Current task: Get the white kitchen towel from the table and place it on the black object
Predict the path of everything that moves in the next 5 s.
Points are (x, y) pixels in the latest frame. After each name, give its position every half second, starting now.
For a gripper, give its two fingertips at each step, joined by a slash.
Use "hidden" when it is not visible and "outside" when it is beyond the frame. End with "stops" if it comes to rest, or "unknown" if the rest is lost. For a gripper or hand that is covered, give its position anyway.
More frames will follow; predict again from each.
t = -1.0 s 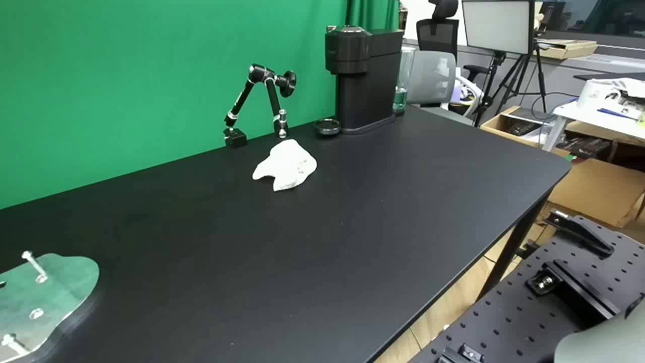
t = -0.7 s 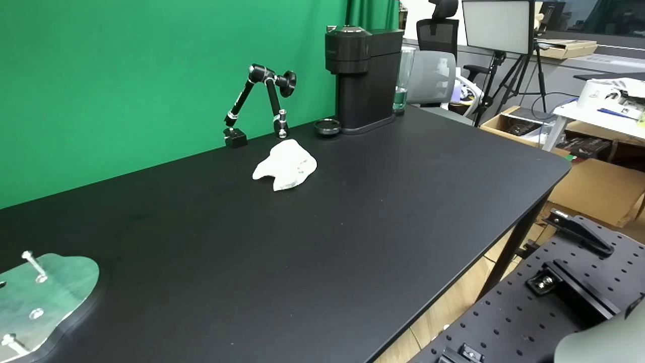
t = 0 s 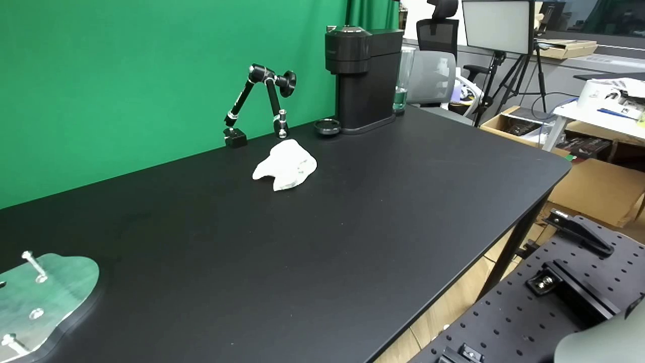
gripper: (430, 2)/outside (394, 21)/(377, 20) (353, 57)/(350, 60) (352, 57)/(350, 59) (345, 59)/(345, 70) (330, 108)/(335, 121) (322, 126)/(331, 138) (311, 127)/(319, 143) (303, 139)/(310, 158) (305, 145)/(312, 163) (305, 156)/(308, 166)

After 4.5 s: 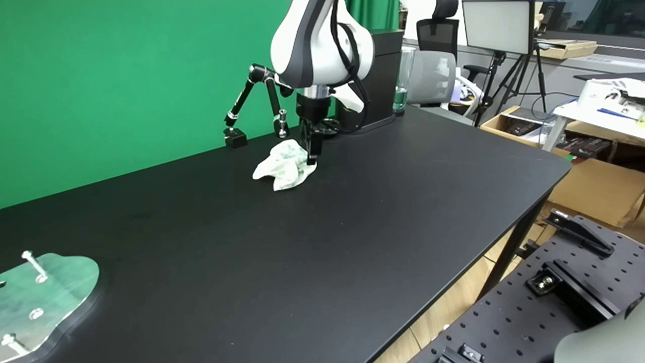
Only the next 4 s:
white kitchen towel: (286, 164) (287, 161) (287, 157) (287, 151) (277, 116) (274, 117) (275, 126) stops
gripper: (305, 144)/(312, 163) (305, 155)/(309, 166) (305, 154)/(305, 155) (293, 118)/(293, 119) (267, 78)/(267, 79) (250, 83)/(250, 84) (257, 111)/(257, 111) (261, 129)/(260, 130) (258, 126)/(258, 130)

